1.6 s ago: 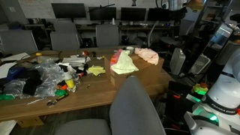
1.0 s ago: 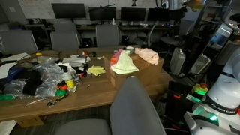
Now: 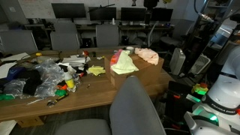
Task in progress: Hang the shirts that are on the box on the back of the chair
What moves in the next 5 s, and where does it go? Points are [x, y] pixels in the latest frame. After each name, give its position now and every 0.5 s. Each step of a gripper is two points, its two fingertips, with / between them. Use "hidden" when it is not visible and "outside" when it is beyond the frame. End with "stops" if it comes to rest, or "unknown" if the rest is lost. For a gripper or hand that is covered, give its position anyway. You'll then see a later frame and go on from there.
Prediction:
gripper: [149, 21]/[147, 28] [134, 24]/[131, 30] [127, 31]/[124, 37] [127, 40]/[123, 45] [128, 47]/[124, 52] [127, 50]/[124, 57] [127, 48]/[122, 54] [128, 52]/[122, 57] [125, 53]/[120, 58] [126, 55]/[121, 61] [126, 57]/[124, 60]

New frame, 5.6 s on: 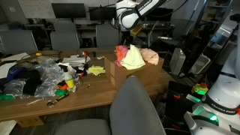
pale yellow shirt: [132, 58] [138, 49] [140, 43] [141, 42] [143, 42] [142, 45] [143, 49] [148, 55] [154, 61] [154, 62] [153, 66]
pink shirt with orange print: [122, 54] [125, 47] [125, 43] [125, 42] [129, 45] [129, 51] [131, 57] [137, 64] [144, 71] [145, 73] [143, 77]
gripper: [130, 48]/[130, 49] [134, 38]/[133, 39] [134, 31]/[133, 33] [133, 29]/[133, 30] [134, 29]/[135, 30] [133, 33]/[134, 34] [133, 37]/[135, 38] [139, 43]/[141, 44] [146, 49]/[148, 50] [146, 51]/[149, 51] [143, 53]/[145, 54]

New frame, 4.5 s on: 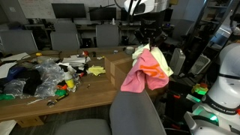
pale yellow shirt: [155, 62] [153, 66] [152, 71] [157, 81] [155, 84] [153, 86] [152, 88] [150, 90] [147, 90] [146, 91] [144, 92]
pink shirt with orange print: [145, 72] [143, 77] [143, 82] [148, 93] [145, 95] [144, 96] [143, 98] [142, 99] [140, 99] [139, 100] [138, 101]
gripper: [146, 51]/[149, 51] [143, 53]/[145, 54] [145, 60]/[148, 61] [151, 71]/[154, 72] [148, 72]/[151, 73] [146, 72]/[149, 73] [147, 76]/[150, 77] [142, 78]/[145, 80] [136, 78]/[139, 80] [136, 78]/[138, 80] [133, 76]/[142, 81]

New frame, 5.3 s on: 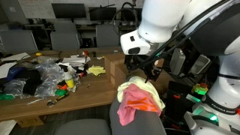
gripper: [130, 72]/[145, 81] [124, 51]/[136, 63] [126, 23]/[131, 35] [138, 13]/[138, 23] [149, 18]/[145, 26] [151, 32]/[145, 37] [156, 38]/[147, 42] [159, 42]/[150, 46] [159, 50]/[149, 52] [161, 53]/[151, 55] [160, 53]/[150, 55]

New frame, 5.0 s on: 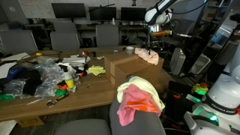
peach shirt with colourful lettering: [148, 55] [148, 55] [148, 55] [148, 56] [148, 56] [150, 53] [151, 47] [149, 40] [147, 32] [141, 31] [139, 34]
gripper: [160, 53]/[150, 55] [159, 52]/[149, 54] [159, 55]/[149, 57] [157, 57]/[151, 58] [155, 58]/[154, 58] [156, 52]/[155, 52] [159, 31]/[158, 32] [157, 18]/[156, 18] [153, 8]/[153, 8] [148, 4]/[148, 5] [145, 7]/[145, 8]

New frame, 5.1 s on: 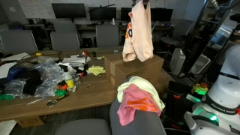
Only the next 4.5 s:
peach shirt with colourful lettering: [138, 35] [136, 35] [137, 39] [137, 45] [132, 46] [127, 47] [119, 48] [110, 52] [98, 54] [92, 55]
gripper: [144, 7]/[144, 8] [141, 6]/[142, 7] [142, 7]/[142, 7] [140, 11]/[140, 11] [136, 10]/[137, 11] [128, 7]/[129, 7] [121, 5]/[122, 5] [110, 15]/[111, 15] [95, 15]/[96, 16] [90, 19]/[90, 19]

